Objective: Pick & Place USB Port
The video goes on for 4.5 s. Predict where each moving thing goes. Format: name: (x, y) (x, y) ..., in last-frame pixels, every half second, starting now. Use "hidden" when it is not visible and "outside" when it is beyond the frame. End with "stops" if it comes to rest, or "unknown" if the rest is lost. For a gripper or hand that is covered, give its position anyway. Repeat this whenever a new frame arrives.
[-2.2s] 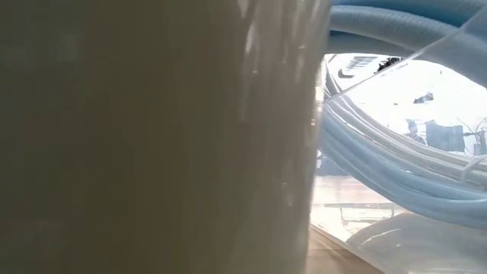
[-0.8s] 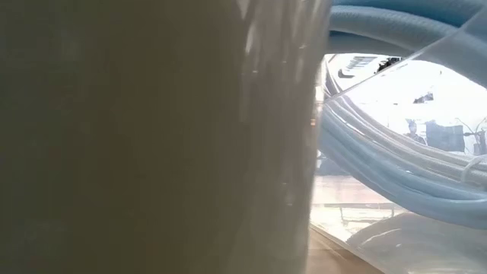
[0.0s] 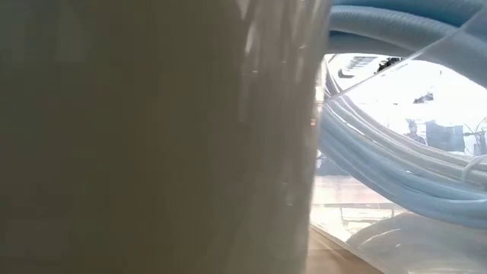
white plastic bin: (157, 137) (157, 137) (157, 137) (157, 137) (108, 135) (126, 137) stops

